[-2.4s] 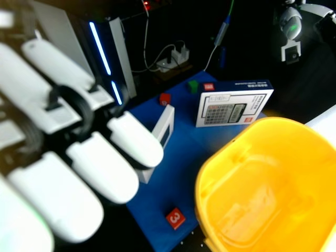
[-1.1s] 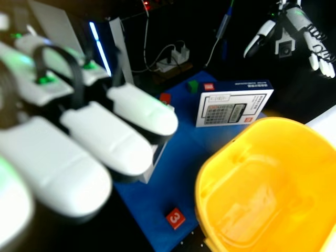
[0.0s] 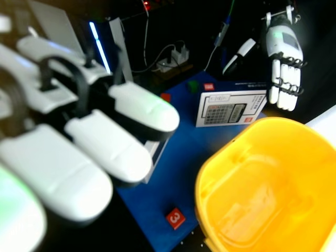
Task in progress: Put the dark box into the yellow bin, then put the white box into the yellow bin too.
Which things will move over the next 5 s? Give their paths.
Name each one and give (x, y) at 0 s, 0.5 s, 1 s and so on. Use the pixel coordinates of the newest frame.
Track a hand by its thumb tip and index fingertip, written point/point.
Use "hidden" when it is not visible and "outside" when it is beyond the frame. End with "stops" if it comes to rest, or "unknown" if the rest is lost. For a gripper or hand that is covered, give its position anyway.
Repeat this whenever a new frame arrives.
dark blue and white calculator box: (234, 103) (234, 103) (233, 109) (229, 103) (227, 78) (253, 74) (271, 78) (288, 82) (292, 140) (277, 198) (259, 202)
left robot hand: (100, 137)/(173, 129) (99, 135)/(172, 129) (94, 132)/(168, 125) (89, 134)/(163, 126) (90, 134)/(164, 129) (121, 121)/(194, 113) (142, 107)/(222, 100) (162, 92)/(251, 87) (173, 83)/(265, 74) (172, 80)/(258, 69) (160, 84)/(235, 72)
right robot hand: (223, 74)/(272, 103) (217, 76)/(261, 111) (235, 89)/(244, 109) (237, 84)/(244, 103) (242, 58)/(244, 78) (261, 45)/(269, 64) (274, 46)/(291, 65) (286, 47)/(314, 65) (286, 59)/(329, 70) (281, 66)/(335, 70) (276, 65)/(335, 68)

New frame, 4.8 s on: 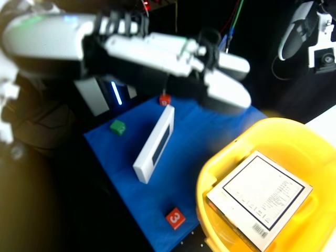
white box with dark rectangle: (154, 144) (154, 144) (154, 144) (154, 144) (154, 144) (154, 144) (155, 146) (156, 148) (161, 146) (173, 139) (184, 134)
left robot hand: (165, 81)/(246, 71) (152, 98)/(220, 90) (144, 117)/(203, 116) (141, 127)/(195, 128) (141, 130)/(194, 128) (142, 137)/(188, 132) (145, 148)/(173, 138) (146, 152)/(163, 137) (151, 149)/(167, 133) (160, 139)/(179, 124) (169, 129)/(189, 114)
right robot hand: (281, 59)/(335, 66) (273, 71)/(335, 73) (273, 78)/(335, 79) (272, 83)/(335, 83) (270, 84)/(335, 85) (268, 85)/(335, 86) (267, 86)/(335, 87) (267, 87)/(335, 88) (267, 89)/(334, 92) (265, 92)/(332, 98) (263, 94)/(329, 102)

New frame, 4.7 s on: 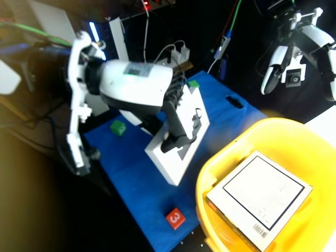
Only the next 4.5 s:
white box with dark rectangle: (178, 135) (188, 132) (203, 128) (215, 141) (229, 171) (227, 202) (253, 183) stops
left robot hand: (164, 134)/(184, 119) (173, 126)/(192, 111) (184, 120)/(209, 101) (195, 130)/(225, 111) (210, 143)/(261, 131) (209, 136)/(334, 116) (199, 127)/(325, 98) (169, 105)/(270, 60) (140, 84)/(216, 23) (122, 71)/(184, 0)
right robot hand: (264, 93)/(331, 100) (262, 94)/(329, 102) (263, 96)/(328, 105) (259, 94)/(324, 104) (255, 90)/(317, 98) (257, 86)/(317, 92) (257, 80)/(317, 84) (256, 57)/(316, 54) (255, 35)/(315, 24) (255, 22)/(314, 6)

